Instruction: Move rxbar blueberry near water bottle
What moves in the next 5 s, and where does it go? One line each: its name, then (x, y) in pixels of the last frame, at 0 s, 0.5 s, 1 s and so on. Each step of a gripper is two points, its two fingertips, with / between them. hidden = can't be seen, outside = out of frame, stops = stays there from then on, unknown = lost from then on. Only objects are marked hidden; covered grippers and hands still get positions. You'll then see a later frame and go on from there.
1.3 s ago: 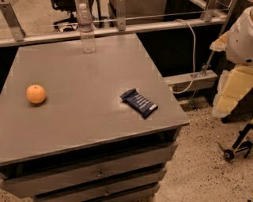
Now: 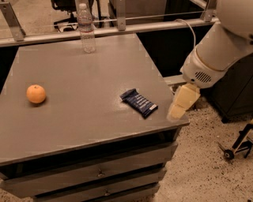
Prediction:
dark blue rxbar blueberry: (139, 103) (139, 103) (139, 103) (139, 103) (139, 103) (142, 101) (142, 92) (140, 87) (137, 77) (130, 65) (119, 58)
robot gripper: (171, 119)/(182, 72) (151, 119)/(166, 76) (141, 117)/(155, 82) (136, 114)/(148, 89) (132, 111)/(142, 96) (136, 107)/(144, 96) (136, 97)/(144, 87) (135, 93)/(142, 83) (132, 82)/(139, 72) (126, 70)/(132, 61) (115, 63)/(120, 55)

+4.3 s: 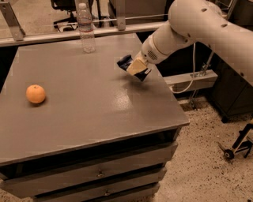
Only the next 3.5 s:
dark blue rxbar blueberry: (134, 68) (123, 61) (111, 54) (106, 52) (102, 53) (101, 55) stops
robot gripper: (130, 73)/(136, 64) (119, 65)/(124, 57) (108, 58)/(113, 50) (102, 56)/(107, 49) (98, 56)/(104, 49) (96, 58)/(102, 49) (95, 58)/(106, 42) (94, 58)/(110, 36)

